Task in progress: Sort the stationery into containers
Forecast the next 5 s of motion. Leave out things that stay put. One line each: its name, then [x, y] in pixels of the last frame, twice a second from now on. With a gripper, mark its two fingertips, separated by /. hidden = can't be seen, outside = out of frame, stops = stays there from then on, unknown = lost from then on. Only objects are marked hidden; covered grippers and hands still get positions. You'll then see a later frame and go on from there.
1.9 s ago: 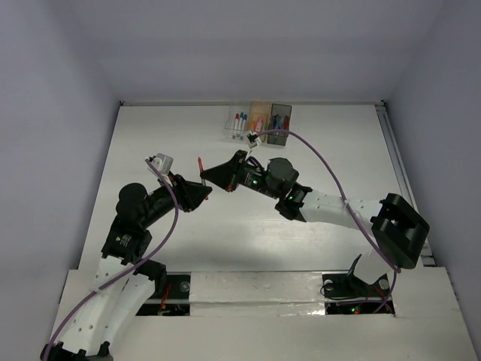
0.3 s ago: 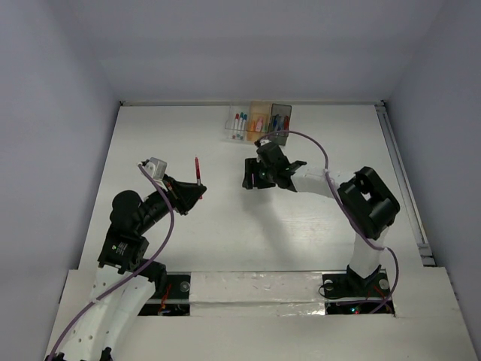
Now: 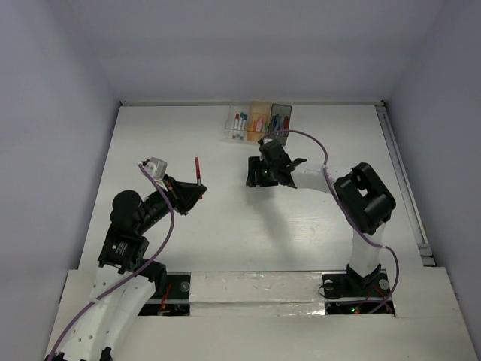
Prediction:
clear pen cap: hidden hidden hidden [261, 170] [261, 170] [261, 170] [261, 170] [261, 170] [257, 164] [239, 155] [215, 147]
robot's right gripper: [248, 183]/[261, 182] [260, 177]/[274, 177] [261, 173]/[277, 174] [252, 167]/[268, 166] [257, 166]/[272, 165] [257, 168]/[267, 167] [258, 168]/[266, 167] [259, 168]/[262, 167] [258, 170]/[260, 170] [224, 134]/[226, 134] [211, 135]/[212, 134]

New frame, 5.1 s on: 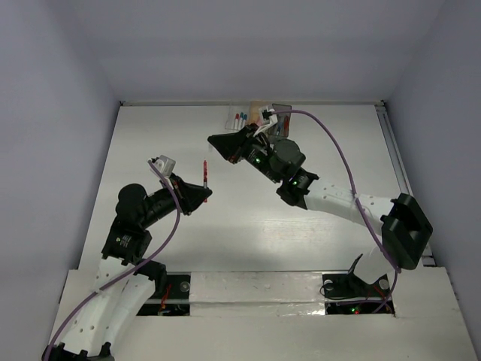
red pen: [205, 180] [205, 180] [205, 180] [205, 181] [206, 185] [208, 194] [208, 205] [208, 208] [204, 186] [204, 183] [222, 163]
clear pen cap: [210, 146] [206, 150] [205, 155] [204, 159] [206, 165] [208, 174] [208, 186] [207, 189] [200, 165] [200, 161] [222, 142]
robot's left gripper: [210, 189]/[211, 189] [210, 189]/[211, 190] [210, 189]/[211, 190] [210, 189]/[211, 190] [210, 192]/[211, 192] [211, 201]/[213, 202] [212, 213]/[213, 214] [212, 221]/[213, 222] [209, 194]/[211, 194] stops
robot's right gripper: [210, 135]/[212, 135] [206, 139]/[208, 138] [204, 141]/[206, 140] [203, 149]/[204, 148] [204, 156]/[205, 155] [206, 168]/[208, 167] [206, 183]/[208, 182] [208, 192]/[209, 191] [223, 202]/[231, 195] [205, 188]/[213, 180] [199, 182]/[201, 180]

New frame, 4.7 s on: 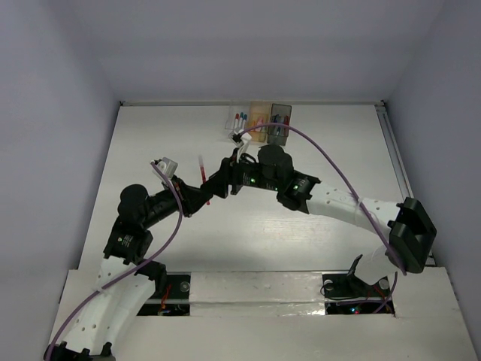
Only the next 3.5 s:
red pen: [204, 183] [231, 153] [264, 124] [291, 113] [288, 115] [279, 121] [273, 126] [273, 126]
clear pen cap: [201, 162] [233, 132] [270, 104] [297, 94] [294, 97] [287, 100] [274, 115] [274, 115]
robot's left gripper: [211, 192]/[212, 193] [210, 190]/[211, 191] [204, 187]/[215, 194] [199, 184]/[217, 195] [199, 185]/[217, 195] [199, 184]/[217, 195] [199, 184]/[217, 194] [195, 181]/[214, 191]
robot's right gripper: [200, 186]/[207, 179] [200, 178]/[200, 178] [261, 120]/[262, 120] [300, 108]/[301, 108] [286, 112]/[287, 112] [277, 115]/[281, 117] [273, 115]/[288, 119] [306, 106]/[325, 105]

